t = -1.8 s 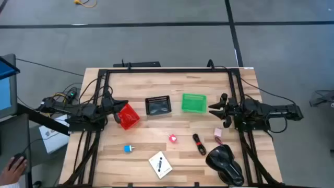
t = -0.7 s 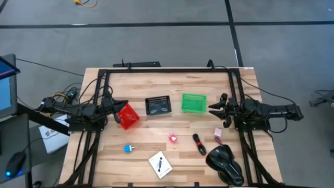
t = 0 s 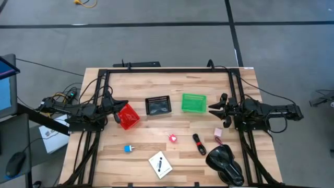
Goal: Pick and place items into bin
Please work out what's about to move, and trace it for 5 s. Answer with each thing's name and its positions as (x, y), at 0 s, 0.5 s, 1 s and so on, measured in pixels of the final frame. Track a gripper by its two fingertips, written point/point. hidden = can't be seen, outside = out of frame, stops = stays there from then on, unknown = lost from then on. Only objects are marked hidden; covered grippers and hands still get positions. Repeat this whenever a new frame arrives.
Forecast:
dark red coiled cable: (224, 149) (224, 149) (224, 149) (224, 149) (224, 149) (224, 149) (224, 149) (224, 149) (224, 149) (216, 141) (209, 135)
black desk lamp: (224, 164) (224, 164) (224, 164) (224, 164) (224, 164) (224, 165) (220, 170) (219, 171) stops
robot's left gripper: (128, 101)/(128, 101) (128, 101)/(128, 101) (127, 102)/(127, 102) (127, 103)/(127, 103) (127, 106)/(127, 106) (126, 107)/(126, 107) (126, 111)/(126, 111) stops
robot's right gripper: (209, 111)/(208, 107) (209, 111)/(208, 107) (212, 107)/(212, 102) (214, 113)/(214, 109) (216, 136)/(218, 133) (228, 139)/(231, 137) (224, 146)/(229, 142) (219, 144)/(224, 139) (218, 144)/(222, 140) (211, 138)/(211, 137) (198, 117)/(199, 116)

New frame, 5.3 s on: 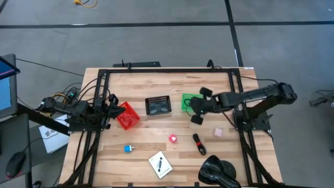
black cable with red strap: (199, 145) (199, 145) (199, 145) (199, 145) (199, 145) (199, 145) (199, 145) (199, 145) (197, 140) (192, 131) hidden
robot's right gripper: (192, 106)/(192, 105) (189, 99)/(189, 98) (190, 101)/(190, 98) (195, 99)/(196, 95) (196, 126)/(199, 123) (201, 139)/(205, 138) (198, 145)/(201, 143) (199, 145)/(202, 143) (197, 140)/(198, 139) (190, 128)/(191, 127) (195, 107)/(195, 106)

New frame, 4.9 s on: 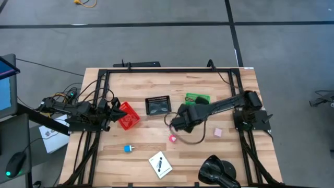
robot's left gripper: (127, 114)/(127, 114) (128, 114)/(128, 114) (128, 115)/(128, 115) (128, 113)/(128, 114) (126, 105)/(125, 107) (126, 105)/(125, 108) (141, 106)/(141, 114) (143, 111)/(142, 120) (141, 118)/(139, 127) (141, 127)/(137, 136) (131, 142)/(128, 150)
robot's right gripper: (193, 112)/(194, 112) (198, 100)/(199, 100) (197, 105)/(197, 103) (197, 106)/(198, 103) (199, 98)/(200, 94) (188, 102)/(191, 98) (195, 111)/(198, 107) (217, 97)/(220, 93) (218, 101)/(221, 99) (220, 116)/(224, 116) (218, 115)/(222, 114)

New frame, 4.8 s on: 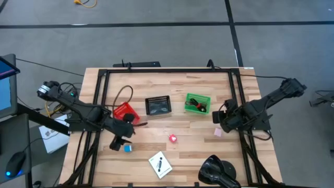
blue charger plug: (128, 149) hidden hidden hidden hidden hidden hidden hidden hidden (155, 108) (155, 108)
robot's left gripper: (135, 135)/(132, 142) (130, 145)/(128, 153) (129, 143)/(129, 151) (133, 139)/(132, 143) (151, 108)/(151, 112) (152, 105)/(152, 109) (154, 107)/(153, 112) (154, 103)/(152, 110) (155, 82)/(154, 89) (127, 83)/(126, 92) (154, 112)/(153, 120)
robot's right gripper: (219, 115)/(223, 115) (216, 116)/(220, 115) (214, 118)/(217, 117) (213, 118)/(217, 116) (212, 118)/(216, 116) (211, 116)/(215, 114) (209, 116)/(213, 114) (207, 115)/(211, 114) (188, 114)/(190, 110) (188, 96)/(191, 92) (188, 97)/(191, 93)

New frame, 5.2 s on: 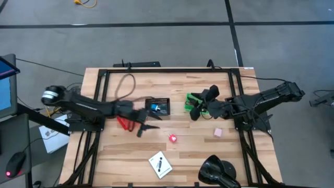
pink charger with white heart: (173, 138) (173, 138) (173, 138) (173, 138) (172, 138) hidden hidden (162, 107) (163, 107) stops
robot's left gripper: (162, 120)/(160, 127) (173, 135)/(169, 141) (177, 137)/(173, 142) (174, 136)/(171, 141) (174, 136)/(171, 140) (162, 109)/(160, 113) (163, 101)/(161, 105) (163, 106)/(161, 110) (164, 104)/(161, 109) (163, 98)/(160, 104) (167, 88)/(165, 95)
robot's right gripper: (188, 97)/(191, 94) (188, 98)/(191, 95) (188, 98)/(191, 95) (188, 99)/(191, 95) (189, 99)/(192, 95) (192, 100)/(195, 96) (193, 101)/(196, 97) (193, 101)/(196, 97) (196, 107)/(200, 101) (208, 121)/(213, 115) (216, 128)/(221, 122)

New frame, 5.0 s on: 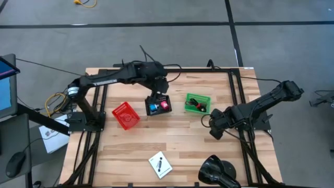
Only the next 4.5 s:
robot's right gripper: (216, 128)/(221, 122) (214, 135)/(218, 128) (219, 136)/(222, 129) (220, 135)/(222, 127) (220, 138)/(223, 129) (216, 135)/(218, 127) (213, 130)/(212, 121) (210, 134)/(207, 126) (203, 138)/(200, 130) (203, 139)/(201, 131)

